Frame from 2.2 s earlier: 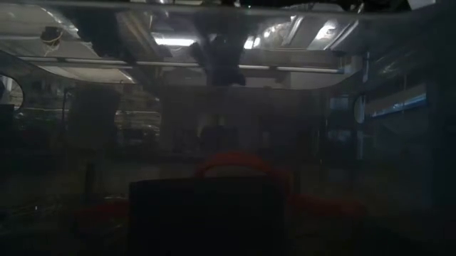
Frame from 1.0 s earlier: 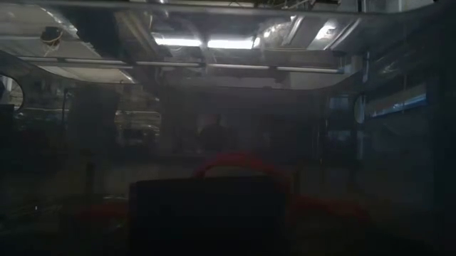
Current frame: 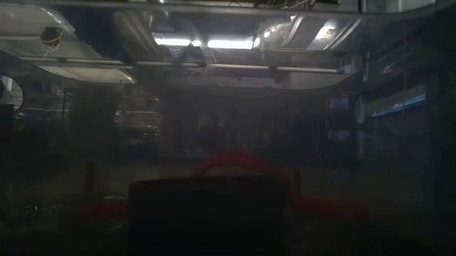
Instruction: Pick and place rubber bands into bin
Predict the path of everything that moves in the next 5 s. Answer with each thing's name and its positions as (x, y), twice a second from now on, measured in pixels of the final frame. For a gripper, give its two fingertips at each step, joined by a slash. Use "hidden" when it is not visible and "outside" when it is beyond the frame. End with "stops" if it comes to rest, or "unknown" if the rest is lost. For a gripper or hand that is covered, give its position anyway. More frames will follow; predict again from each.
green rubber band: hidden (118, 167) (118, 189) (118, 201) (118, 205) stops
robot's left gripper: (131, 62)/(131, 62) (131, 62)/(131, 62) (131, 62)/(131, 62) (133, 60)/(133, 60) (159, 39)/(159, 39) (180, 44)/(180, 44) (233, 66)/(233, 66) (246, 141)/(248, 139) (269, 142)/(272, 142) (275, 168)/(278, 170) (272, 179)/(273, 179)
robot's right gripper: outside (127, 157)/(130, 157) (95, 120)/(133, 131) (221, 0)/(225, 24) (347, 10)/(345, 10) (396, 21)/(396, 21) (413, 46)/(412, 47) (414, 44)/(413, 44) (414, 45)/(413, 46) (418, 47)/(417, 47) (422, 47)/(421, 47)

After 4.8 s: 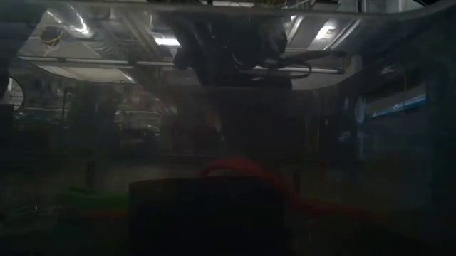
yellow rubber band: hidden hidden hidden hidden (267, 2) (267, 2) (192, 86) (108, 187) (97, 199) (93, 201) (93, 201)
robot's left gripper: (274, 177)/(277, 179) (270, 168)/(270, 168) (270, 84)/(270, 84) (246, 36)/(246, 36) (251, 17)/(251, 16) outside (154, 27)/(154, 27) (122, 168)/(113, 165) (136, 168)/(103, 155) (170, 17)/outside (150, 35)/(150, 35)
robot's right gripper: (422, 47)/(421, 47) (422, 47)/(422, 47) (422, 47)/(422, 48) (422, 47)/(421, 47) (422, 47)/(421, 48) (422, 48)/(421, 48) (422, 50)/(421, 51) (422, 50)/(422, 51) (423, 52)/(422, 53) (423, 52)/(422, 52) (404, 46)/(403, 47)

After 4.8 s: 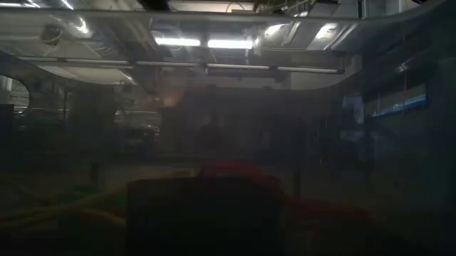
robot's left gripper: (166, 18)/(164, 16) (127, 81)/(127, 81) (126, 78)/(126, 78) (139, 67)/(139, 67) stops
robot's right gripper: (419, 48)/(418, 49) (372, 54)/(371, 55) (365, 104)/(365, 104) (397, 141)/(407, 142) (391, 175)/(407, 174) (384, 176)/(385, 176) (380, 149)/(382, 149) (378, 156)/(380, 156) (374, 159)/(380, 159) (372, 159)/(375, 158) (370, 155)/(370, 155)

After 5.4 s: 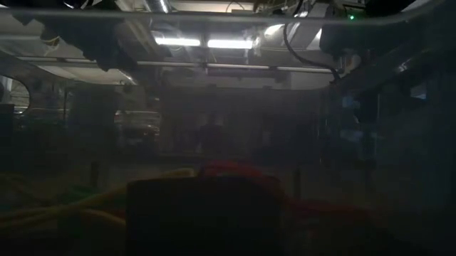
blue rubber band: hidden hidden hidden hidden hidden hidden (253, 75) (200, 164) (186, 178) stops
robot's left gripper: (139, 69)/(139, 69) (139, 69)/(139, 69) (139, 69)/(139, 69) (139, 69)/(139, 69) (131, 46)/(131, 46) (106, 50)/(106, 50) (104, 59)/(103, 58) stops
robot's right gripper: (366, 155)/(371, 155) (368, 155)/(368, 155) (340, 119)/(340, 119) (297, 18)/(297, 18) outside outside (191, 59)/(191, 59) (183, 115)/(202, 123) (196, 40)/(224, 60) (338, 13)/(338, 14) (399, 36)/(399, 36)

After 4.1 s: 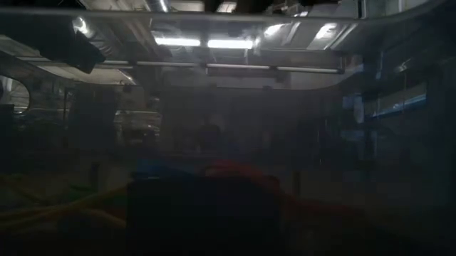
robot's right gripper: (219, 29)/(241, 45) (364, 13)/(364, 13) (418, 36)/(418, 36) outside outside outside outside outside outside (437, 30)/(437, 30) outside

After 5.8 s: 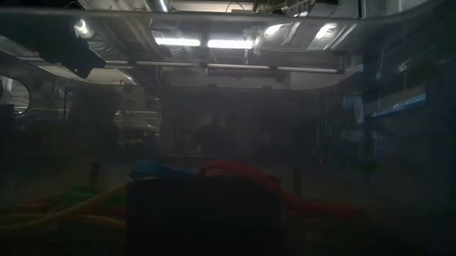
black rubber band: hidden (214, 14) (229, 51) (254, 113) (280, 174) (285, 186) stops
robot's left gripper: (104, 65)/(103, 65) (104, 65)/(103, 65) (104, 65)/(103, 65) (103, 65)/(103, 65) (103, 65)/(103, 65) (102, 63)/(102, 63) (106, 59)/(105, 59) (116, 69)/(116, 69) (136, 63)/(136, 63) (136, 67)/(136, 67) (109, 102)/(109, 102)
robot's right gripper: outside outside (195, 110)/(201, 113) (197, 105)/(234, 125) (212, 101)/(252, 123) (251, 5)/(252, 7) (259, 76)/(259, 76) (340, 108)/(340, 108) (366, 78)/(366, 79) (365, 58)/(365, 59) (388, 56)/(388, 56)

